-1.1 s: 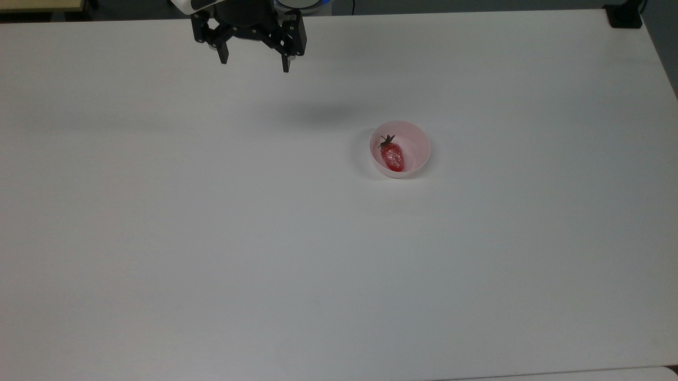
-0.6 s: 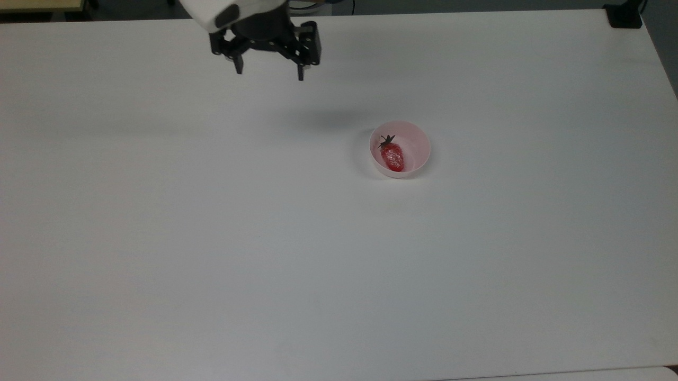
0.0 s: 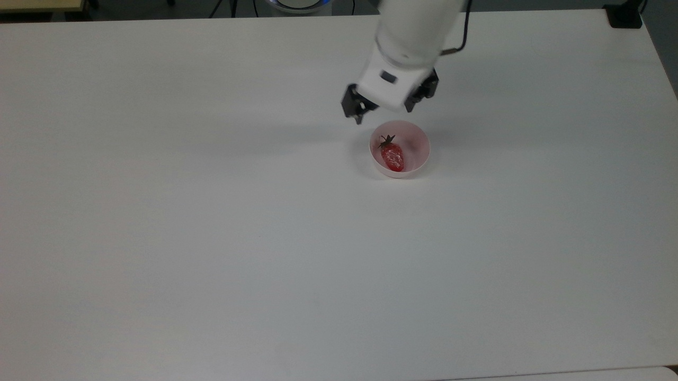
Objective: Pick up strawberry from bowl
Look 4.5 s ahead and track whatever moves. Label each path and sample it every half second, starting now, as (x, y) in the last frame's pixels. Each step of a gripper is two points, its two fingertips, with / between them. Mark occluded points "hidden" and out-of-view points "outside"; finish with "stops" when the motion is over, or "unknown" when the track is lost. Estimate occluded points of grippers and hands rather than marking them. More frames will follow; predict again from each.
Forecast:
red strawberry: (392, 155) (392, 155) (392, 155) (392, 154) (396, 153) (403, 152) (361, 157) (258, 176) (173, 204) (149, 215)
gripper: (362, 121)/(408, 111) (383, 152)/(421, 135) (387, 162)/(421, 145) (384, 165)/(413, 150) (390, 164)/(408, 154) (392, 164)/(407, 155) (377, 158)/(396, 150) (247, 176)/(273, 173) (233, 175)/(281, 174) (208, 65)/(266, 72)

